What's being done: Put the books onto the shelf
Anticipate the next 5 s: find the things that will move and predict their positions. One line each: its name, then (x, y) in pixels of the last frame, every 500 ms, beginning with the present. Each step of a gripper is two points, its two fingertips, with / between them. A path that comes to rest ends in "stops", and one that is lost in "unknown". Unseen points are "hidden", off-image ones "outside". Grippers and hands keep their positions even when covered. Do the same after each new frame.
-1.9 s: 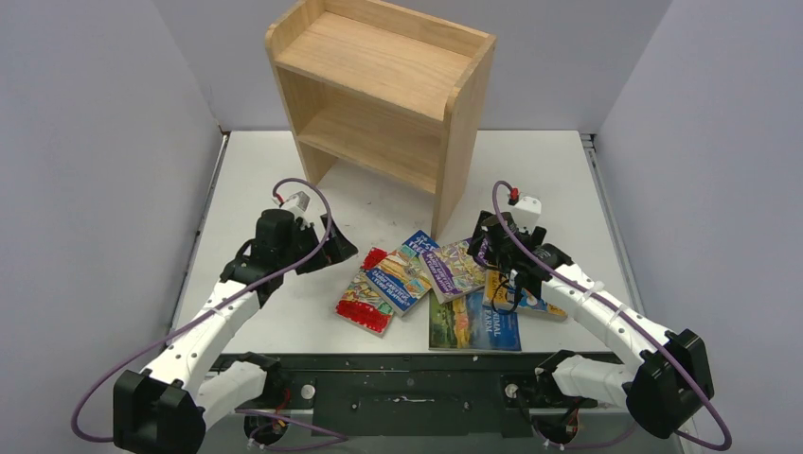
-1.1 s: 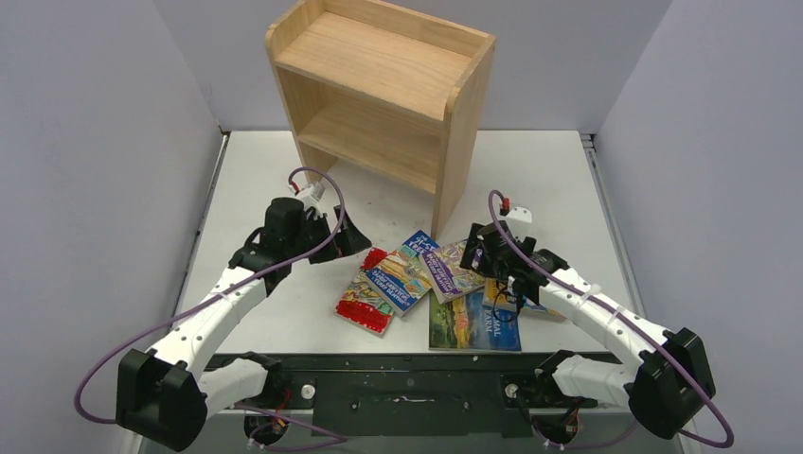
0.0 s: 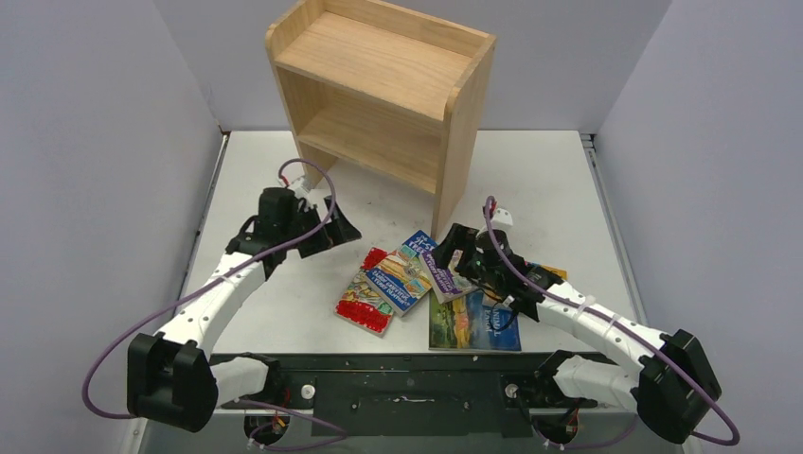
wooden shelf: (381, 108) (383, 105) (391, 101) (395, 99) (395, 99) (395, 99) (395, 100) (404, 108) stops
robot's left gripper: (332, 245)/(360, 234) (300, 229)/(326, 213) (299, 229)/(325, 214) (274, 171)/(307, 163) (282, 114)/(315, 115) (295, 97)/(315, 100) (307, 97)/(312, 98) (314, 127)/(320, 128) (298, 144)/(339, 154) (280, 210)/(320, 212) (307, 268)/(340, 264)
robot's right gripper: (434, 251)/(465, 258) (430, 217)/(463, 217) (469, 191)/(499, 199) (492, 174)/(521, 185) (495, 180)/(525, 190) (499, 188)/(529, 199) (501, 192)/(532, 203) (503, 200)/(535, 214) (499, 224)/(530, 240) (480, 252)/(511, 267) (498, 260)/(529, 281)

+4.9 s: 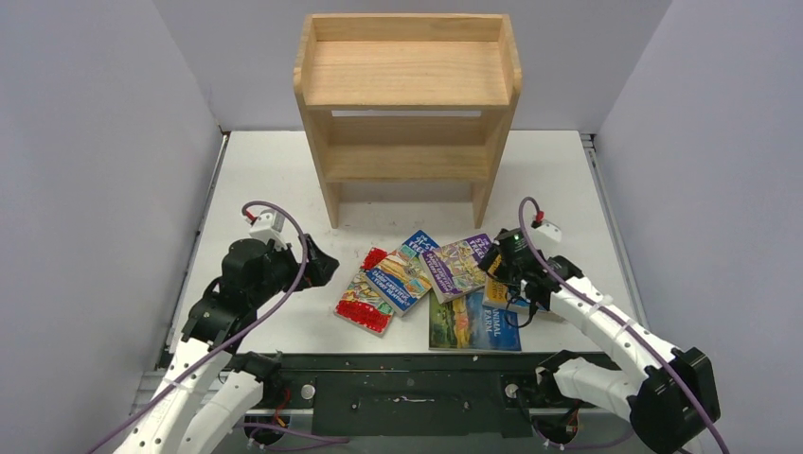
yellow book: (526, 286) (526, 286) (505, 298) (496, 303) (495, 303) (490, 302) (483, 301) (479, 300) (477, 297) (472, 290) (470, 287)
robot's left gripper: (304, 266)/(337, 261) (328, 271)/(361, 272) (343, 266)/(374, 271) (369, 272)/(399, 282) (421, 271)/(450, 283) (426, 264)/(454, 273) (427, 264)/(453, 270) (425, 268)/(451, 273) (422, 271)/(448, 277) (423, 276)/(449, 280) (425, 274)/(454, 285)
robot's right gripper: (488, 263)/(520, 282) (564, 254)/(584, 284) (506, 243)/(529, 262) (521, 224)/(549, 244) (521, 275)/(547, 300) (501, 283)/(520, 308) (491, 274)/(508, 296) (499, 276)/(523, 297) (486, 299)/(506, 321) (476, 288)/(488, 311) (475, 288)/(487, 309)

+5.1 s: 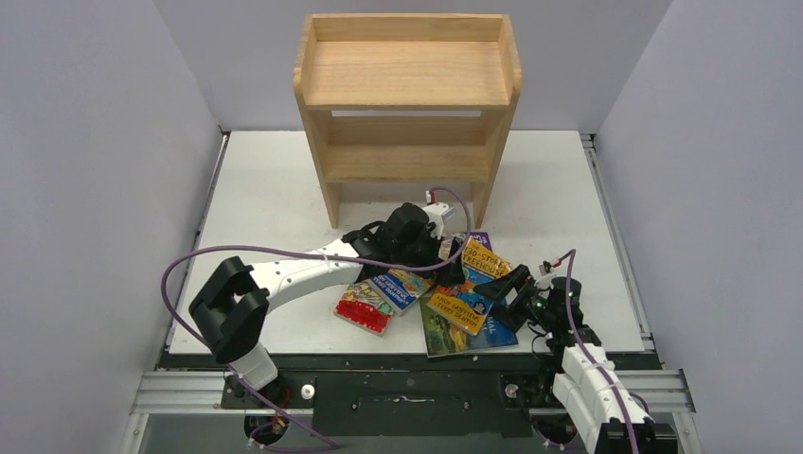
wooden shelf: (406, 112) (406, 112) (406, 112) (406, 112) (406, 112) (406, 112) (404, 111) (390, 110) (361, 109) stops
yellow book: (470, 287) (470, 287) (465, 281) (460, 276) (448, 263) (405, 216) (364, 175) (339, 173) (328, 174) (318, 171) (327, 159)
robot's left gripper: (435, 265)/(464, 279) (442, 259)/(467, 272) (456, 271)/(474, 278) (467, 276)/(470, 277) (431, 244)/(436, 245) (369, 208)/(373, 207) (353, 187)/(355, 184) (334, 189)/(336, 186) (325, 192)/(325, 187) (318, 188)/(318, 183) (327, 173)/(327, 168)
robot's right gripper: (476, 288)/(488, 309) (476, 287)/(488, 308) (476, 286)/(488, 306) (476, 285)/(488, 305) (512, 227)/(538, 244) (515, 211)/(545, 226) (513, 176)/(530, 197) (480, 171)/(492, 191) (455, 175)/(466, 194) (483, 173)/(496, 193) (484, 186)/(499, 205)

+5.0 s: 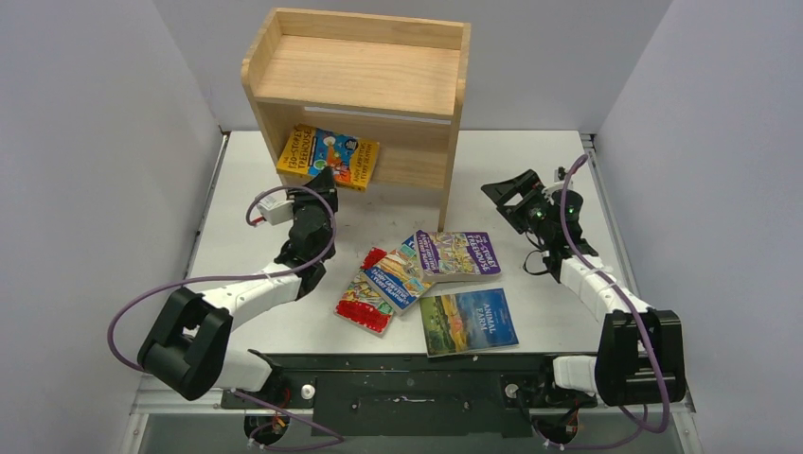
robot's left gripper: (327, 172)/(326, 167) (324, 184)/(322, 153) (321, 191)/(318, 159) (326, 197)/(325, 167) (332, 188)/(332, 175) (330, 184)/(329, 179) (332, 171)/(331, 167) (331, 183)/(330, 161) (325, 188)/(326, 159) (323, 188)/(324, 183) (323, 188)/(324, 183)

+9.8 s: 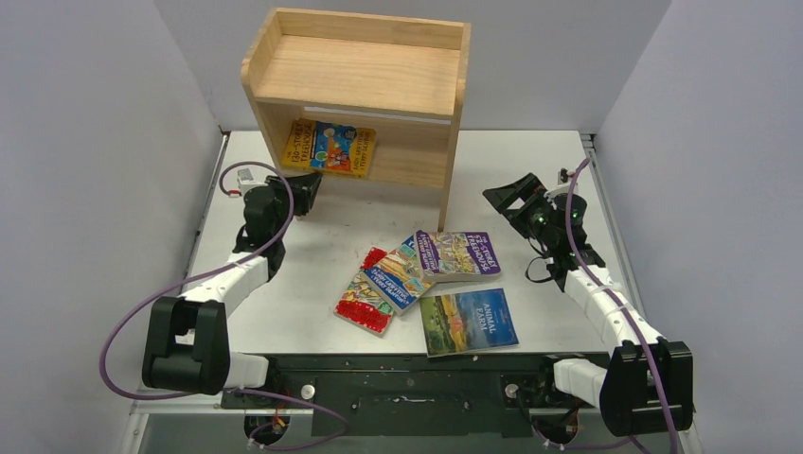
purple book: (458, 256) (458, 256) (457, 256) (459, 254) (465, 249) (471, 245) (441, 271) (426, 283) (416, 288) (394, 270) (358, 215)
robot's left gripper: (318, 177)/(318, 173) (325, 217)/(330, 208) (332, 256)/(353, 242) (335, 257)/(357, 242) (335, 255)/(358, 241) (327, 251)/(353, 234) (364, 263)/(385, 256) (383, 277)/(390, 273) (391, 286)/(393, 284) (390, 281)/(391, 280) (346, 220)/(347, 218)
robot's right gripper: (485, 192)/(503, 210) (491, 222)/(514, 239) (451, 265)/(464, 289) (460, 251)/(461, 278) (464, 246)/(460, 266) (474, 251)/(476, 257) (454, 279)/(457, 281) (437, 295)/(436, 295) (434, 295)/(434, 295) (432, 284)/(434, 283) (462, 237)/(482, 236)

